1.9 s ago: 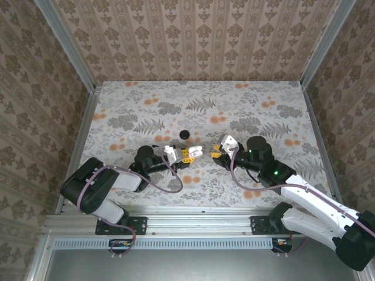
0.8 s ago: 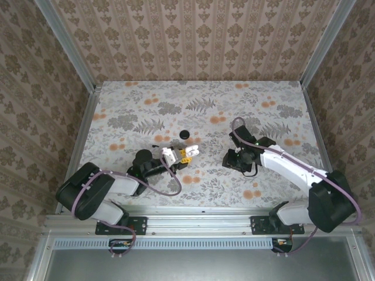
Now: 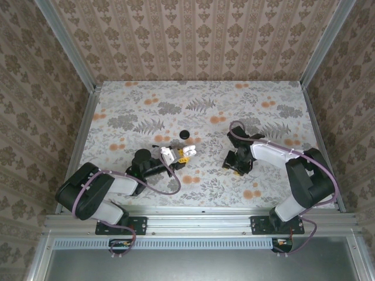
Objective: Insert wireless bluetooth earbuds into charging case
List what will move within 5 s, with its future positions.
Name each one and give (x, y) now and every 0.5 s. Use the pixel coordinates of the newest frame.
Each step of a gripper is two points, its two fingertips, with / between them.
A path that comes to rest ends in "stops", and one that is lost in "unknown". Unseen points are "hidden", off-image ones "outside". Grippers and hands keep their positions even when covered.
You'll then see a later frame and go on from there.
robot's right gripper: (226, 169)/(234, 173) (229, 165)/(237, 169) (232, 163)/(239, 164) (228, 167)/(236, 167) (228, 169)/(236, 169) (228, 170)/(236, 170) (229, 171)/(235, 171) (230, 171)/(235, 171) (229, 167)/(234, 168) (218, 157)/(223, 157) (220, 150)/(224, 150)

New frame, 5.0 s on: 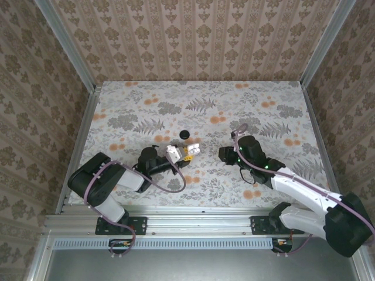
white charging case: (194, 149) (196, 149) (198, 149) (201, 149) (204, 149) (203, 147) (202, 146) stops
robot's left gripper: (192, 152)/(194, 156) (196, 152)/(197, 155) (198, 152)/(199, 156) (199, 151)/(200, 154) (203, 151)/(204, 154) (201, 149)/(203, 152) stops
robot's right gripper: (220, 150)/(224, 150) (216, 146)/(220, 145) (214, 144)/(218, 142) (214, 145)/(217, 142) (217, 140)/(221, 139) (215, 141)/(219, 141) (211, 143)/(215, 144) (210, 142)/(214, 142) (208, 142)/(212, 142) stops

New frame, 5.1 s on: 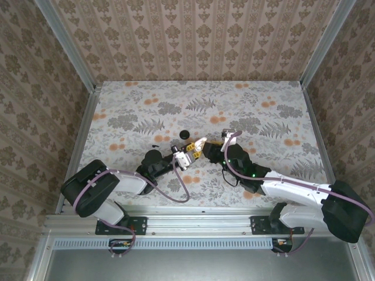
white charging case: (200, 144) (200, 144) (200, 145) (193, 138) (187, 143) (183, 142) (181, 142) (181, 142) (181, 144) (184, 146) (191, 147)
white earbud: hidden hidden (214, 167) (221, 163) (221, 163) (221, 163) (221, 163) (220, 164) (220, 164) hidden (213, 149)
robot's left gripper: (200, 146)/(201, 150) (200, 146)/(201, 150) (200, 147)/(201, 150) (192, 141)/(194, 144) (186, 147)/(188, 149) (182, 146)/(184, 148) (180, 145)/(182, 148) (180, 146)/(182, 149) (180, 147)/(182, 150) (181, 149)/(183, 152) (191, 151)/(192, 153)
robot's right gripper: (204, 143)/(210, 143) (202, 142)/(209, 141) (206, 139)/(214, 137) (224, 150)/(233, 150) (224, 165)/(229, 156) (224, 159)/(221, 149) (223, 165)/(218, 157) (222, 167)/(217, 161) (220, 166)/(217, 162) (216, 162)/(214, 158) (210, 158)/(211, 152)

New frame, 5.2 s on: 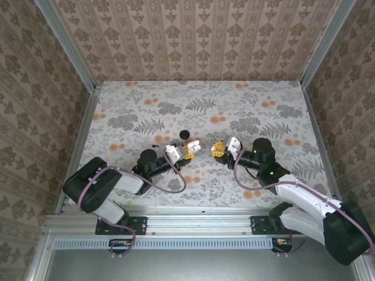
white charging case: (194, 146) (195, 143) (195, 140) stops
white earbud: (213, 149) (212, 138) (206, 137) (201, 135) (198, 134) (197, 134) (196, 134) (197, 134) (195, 136) (195, 137) (196, 139)
robot's left gripper: (193, 150)/(194, 153) (194, 147)/(196, 150) (193, 144)/(195, 147) (193, 143)/(195, 146) stops
robot's right gripper: (211, 152)/(213, 147) (210, 141)/(213, 137) (204, 139)/(207, 136) (198, 136)/(201, 133) (197, 137)/(200, 134) (197, 137)/(199, 134) (195, 136)/(198, 133) (195, 137)/(198, 133) (194, 139)/(198, 134) (193, 141)/(198, 134) (202, 142)/(208, 133)

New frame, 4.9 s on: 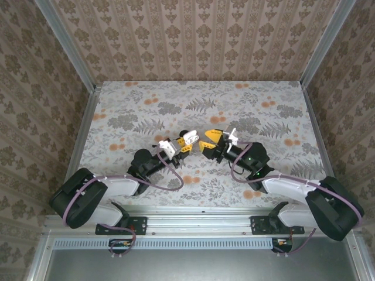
white charging case: (191, 138) (195, 144) (199, 152) stops
white earbud: (195, 138) (200, 145) (203, 154) (204, 158) stops
robot's left gripper: (190, 141)/(193, 144) (194, 147)/(196, 151) (198, 156)/(199, 160) stops
robot's right gripper: (200, 142)/(206, 133) (209, 145)/(215, 137) (211, 157)/(215, 146) (207, 163)/(209, 150) (205, 164)/(206, 151) (204, 161)/(205, 147) (204, 159)/(206, 146) (208, 160)/(210, 145) (209, 163)/(211, 149) (210, 169)/(210, 155) (207, 171)/(207, 156)

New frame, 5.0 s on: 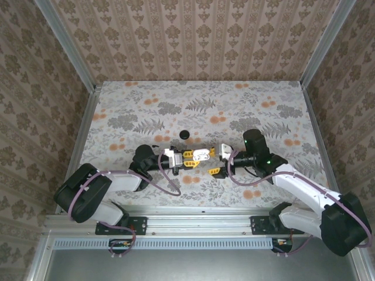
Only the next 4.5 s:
robot's right gripper: (207, 171)/(207, 156) (204, 164)/(204, 151) (206, 163)/(205, 151) (210, 166)/(210, 152) (207, 165)/(208, 148) (205, 165)/(205, 150) (207, 166)/(207, 152) (211, 167)/(211, 153) (207, 165)/(207, 153) (204, 162)/(203, 154)

